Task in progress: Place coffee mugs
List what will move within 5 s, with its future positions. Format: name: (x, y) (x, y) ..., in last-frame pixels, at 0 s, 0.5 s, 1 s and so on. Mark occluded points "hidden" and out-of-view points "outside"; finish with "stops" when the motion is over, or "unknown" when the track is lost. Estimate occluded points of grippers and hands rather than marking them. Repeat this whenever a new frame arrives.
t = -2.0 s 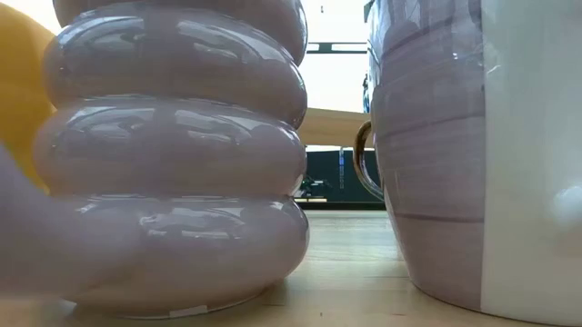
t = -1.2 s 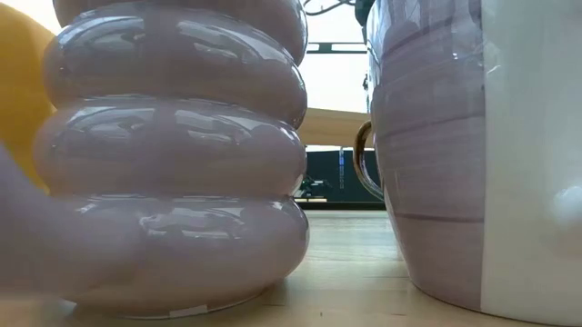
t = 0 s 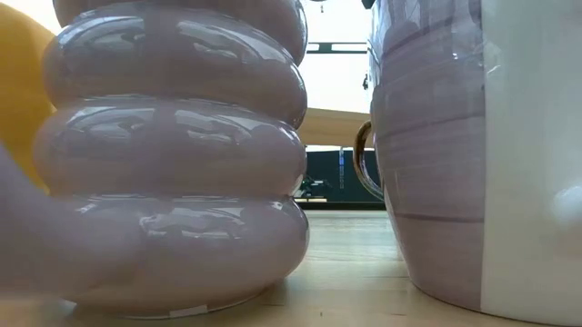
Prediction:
dark green mug with gold handle: (418, 166) (418, 166) (418, 166) (418, 166) (418, 166) (418, 166) (418, 165) (414, 141) (400, 92) (360, 27) (341, 39)

